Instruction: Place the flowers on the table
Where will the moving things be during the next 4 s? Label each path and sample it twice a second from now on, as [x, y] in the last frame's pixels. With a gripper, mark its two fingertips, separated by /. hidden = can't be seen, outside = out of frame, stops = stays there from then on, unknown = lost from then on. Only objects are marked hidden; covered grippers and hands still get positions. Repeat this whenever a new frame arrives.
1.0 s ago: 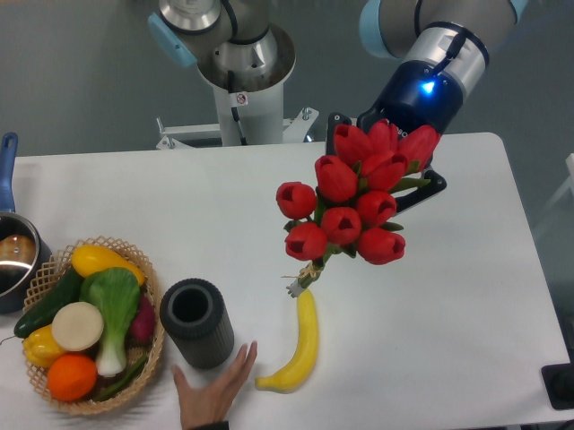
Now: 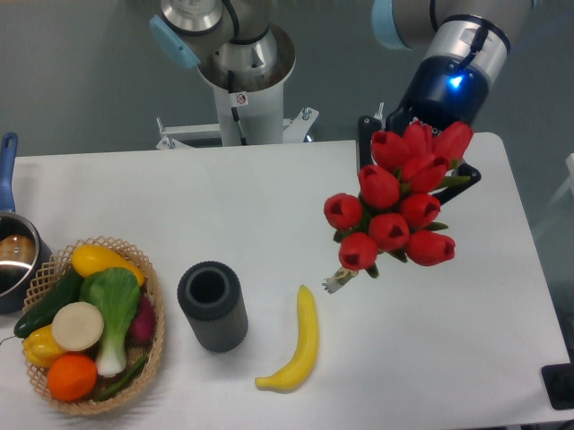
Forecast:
red tulip bouquet: [398, 202] [427, 232] [441, 238] [435, 232] [434, 229] [419, 235] [405, 243] [412, 251] [413, 252]
gripper: [392, 232]/[366, 218] [425, 255]/[403, 248] [453, 249]/[433, 246] [456, 219]/[435, 217] [456, 208]/[437, 205] [432, 220]/[414, 216] [416, 228]/[396, 222] [441, 228]/[394, 215] [486, 216]/[435, 205]

